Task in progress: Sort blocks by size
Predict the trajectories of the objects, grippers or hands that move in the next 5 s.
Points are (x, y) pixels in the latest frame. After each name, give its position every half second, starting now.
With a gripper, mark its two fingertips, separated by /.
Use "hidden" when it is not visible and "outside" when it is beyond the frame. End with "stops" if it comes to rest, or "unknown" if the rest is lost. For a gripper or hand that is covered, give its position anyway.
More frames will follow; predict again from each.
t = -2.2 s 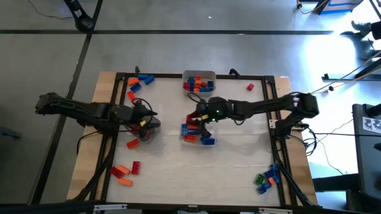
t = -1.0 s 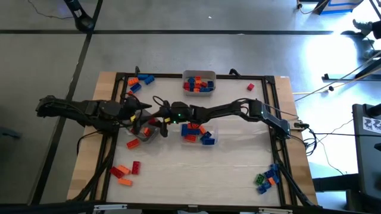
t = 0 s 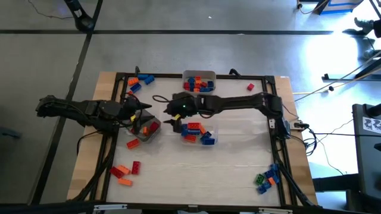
robot's right gripper: (164, 121)/(164, 112) (177, 125)/(176, 115) (215, 133)/(217, 124) (232, 147)/(235, 139) (246, 159)/(252, 153) (261, 176)/(264, 167) (261, 179)/(263, 170) (246, 167)/(249, 159) (235, 149)/(237, 141) (240, 152)/(239, 143) (239, 154)/(237, 145)

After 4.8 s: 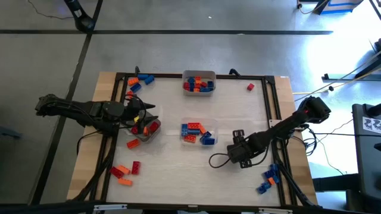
green block: hidden hidden hidden hidden (175, 116) (164, 114) (151, 120) hidden hidden hidden hidden
robot's left gripper: (155, 107)/(158, 116) (155, 107)/(158, 116) (155, 107)/(158, 116) (155, 107)/(158, 116) (153, 100)/(155, 110) stops
robot's right gripper: (237, 154)/(235, 145) (238, 153)/(237, 145) (236, 152)/(235, 147) (211, 146)/(212, 140) (185, 124)/(186, 119) (160, 118)/(161, 113) (145, 124)/(145, 118) (144, 124)/(146, 116) (153, 120)/(155, 110) (175, 120)/(176, 110) (218, 132)/(220, 123)

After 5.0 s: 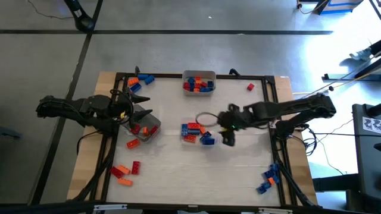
robot's right gripper: (218, 132)/(220, 123) (248, 157)/(251, 148) (264, 167)/(266, 158) (269, 173)/(271, 164) (269, 172)/(271, 163) (262, 171)/(264, 161) (245, 161)/(248, 152) (244, 164)/(246, 154) (243, 165)/(244, 155) (244, 165)/(243, 155) (245, 162)/(244, 156)

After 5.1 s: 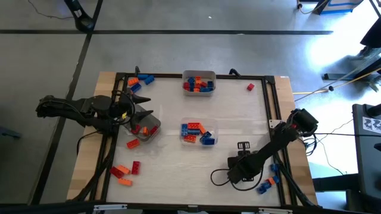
large blue block: hidden hidden hidden (169, 121) (155, 121) (149, 122) (155, 126) stops
robot's right gripper: (243, 161)/(243, 156) (224, 150)/(225, 144) (189, 131)/(190, 125) (166, 122)/(167, 117) (151, 124)/(152, 119) (145, 125)/(146, 118) (154, 127)/(155, 116) (193, 130)/(194, 118) (229, 141)/(232, 130) (253, 170)/(258, 160) (262, 184)/(264, 173)

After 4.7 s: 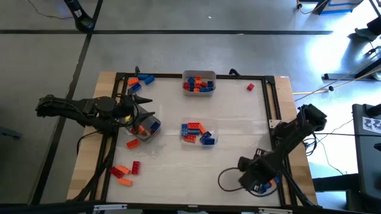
robot's right gripper: (254, 177)/(257, 166) (265, 191)/(265, 179) (266, 191)/(265, 179) (265, 190)/(264, 179) (263, 187)/(263, 179) (255, 178)/(256, 172) (244, 163)/(245, 157) (230, 153)/(231, 148) (212, 126)/(213, 120) (202, 90)/(204, 85) (203, 79)/(206, 75)

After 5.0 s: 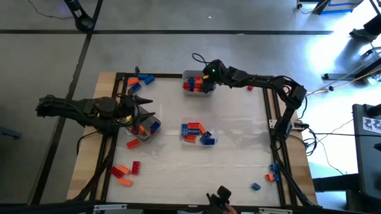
small blue block: (256, 187) (256, 187) (256, 187) (256, 187) (256, 187) (256, 187) hidden hidden hidden (224, 145) (217, 121)
robot's left gripper: (153, 101)/(155, 112) (155, 103)/(158, 113) (166, 107)/(169, 117) (170, 109)/(173, 119) (170, 109)/(173, 119) (170, 109)/(173, 119) (170, 108)/(173, 119) (170, 108)/(173, 119) (170, 108)/(173, 119) (166, 106)/(169, 117) (164, 107)/(166, 118)
robot's right gripper: (203, 79)/(206, 75) (202, 81)/(207, 74) (218, 104)/(222, 95) (237, 142)/(240, 131) (248, 162)/(254, 154) (257, 172)/(264, 166) (253, 187)/(260, 180) (255, 189)/(260, 184) (252, 186)/(253, 183) (229, 163)/(230, 160) (210, 123)/(211, 120)

